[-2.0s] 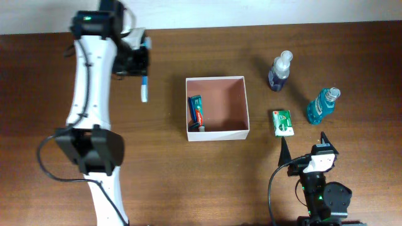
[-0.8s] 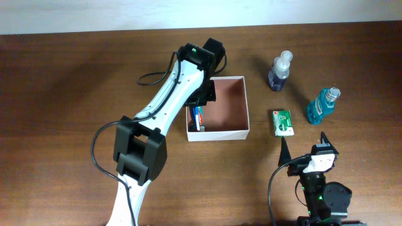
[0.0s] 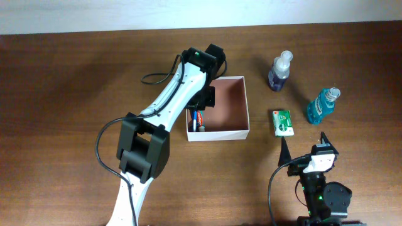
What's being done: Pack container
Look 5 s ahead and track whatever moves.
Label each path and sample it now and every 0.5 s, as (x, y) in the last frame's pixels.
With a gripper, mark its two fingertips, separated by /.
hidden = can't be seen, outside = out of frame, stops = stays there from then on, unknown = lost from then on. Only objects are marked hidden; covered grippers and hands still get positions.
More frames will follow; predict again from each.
robot's left gripper: (196, 109)/(196, 109) (195, 111)/(196, 111) (193, 113)/(195, 113) (193, 111)/(198, 111) (186, 79)/(217, 84) (121, 58)/(154, 52) (69, 84)/(98, 69) (71, 85)/(100, 69) stops
robot's right gripper: (283, 138)/(317, 134) (283, 138)/(317, 134) (283, 138)/(316, 134) (283, 138)/(317, 134) (283, 138)/(317, 134) (283, 138)/(317, 134) (283, 138)/(316, 134) (273, 140)/(303, 131) (294, 135)/(330, 133) (289, 122)/(321, 122) (281, 119)/(310, 119)

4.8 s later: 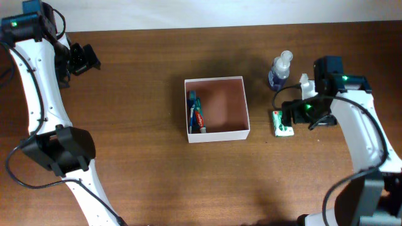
green soap packet: (283, 123) (283, 123) (283, 123) (283, 123) (283, 123) (283, 123) (283, 123) (283, 124) (281, 107) (256, 87) (233, 91)
robot's right gripper: (283, 121)/(313, 122) (272, 120)/(301, 119) (271, 124)/(298, 122) (270, 128)/(297, 126) (271, 127)/(295, 126) (271, 127)/(294, 126) (273, 126)/(291, 125) (277, 126)/(287, 125) (273, 110)/(284, 110) (245, 88)/(257, 88) (221, 91)/(233, 91)

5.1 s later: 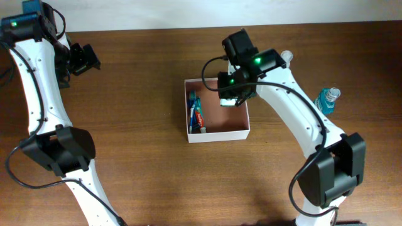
green soap packet: (229, 92) (226, 99) (216, 102) (217, 104) (216, 107) stops
robot's right gripper: (221, 92)/(233, 93) (219, 100)/(230, 100) (209, 104)/(220, 103) (209, 105)/(220, 104) (209, 108)/(221, 107) (206, 108)/(226, 106) (204, 77)/(230, 72) (276, 36)/(311, 40) (278, 44)/(309, 52) (275, 48)/(302, 57) (271, 57)/(297, 65)

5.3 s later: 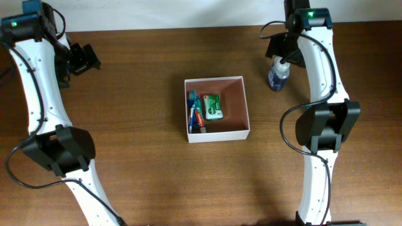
dark blue pump bottle: (280, 72) (280, 72) (280, 72) (280, 72) (280, 72) (280, 72) (282, 71) (285, 71) (278, 77) (245, 75) (239, 83)
robot's right gripper: (273, 57)/(295, 63) (274, 57)/(293, 63) (276, 58)/(293, 63) (277, 59)/(292, 63) (278, 58)/(292, 62) (280, 58)/(291, 61) (282, 59)/(288, 61) (285, 58)/(292, 60) (276, 60)/(284, 62) (245, 60)/(252, 62) (231, 71)/(238, 72)

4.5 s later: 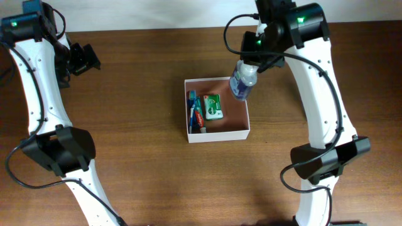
dark blue pump bottle: (245, 75) (239, 83) (234, 90) stops
robot's right gripper: (245, 60)/(252, 62) (231, 71)/(238, 72) (233, 74)/(239, 75) (235, 78)/(242, 80) (233, 77)/(244, 80) (227, 64)/(255, 68) (275, 45)/(313, 52) (323, 87)/(363, 96) (331, 84)/(369, 92) (320, 91)/(355, 96) (312, 102)/(344, 106)

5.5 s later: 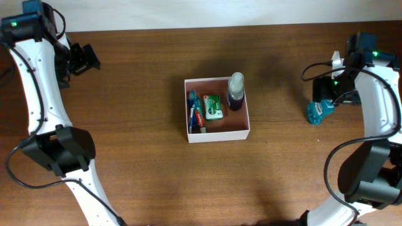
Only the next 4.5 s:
teal mouthwash bottle: (322, 106) (322, 106) (319, 103) (315, 99) (300, 95) (261, 99) (242, 103) (239, 107) stops
robot's right gripper: (314, 99)/(342, 101) (322, 98)/(334, 99) (323, 98)/(330, 98) (320, 93)/(325, 94) (307, 87)/(312, 88) (260, 94)/(265, 94) (242, 95)/(247, 95) (238, 97)/(244, 96) (235, 98)/(240, 97) (238, 97)/(243, 97)

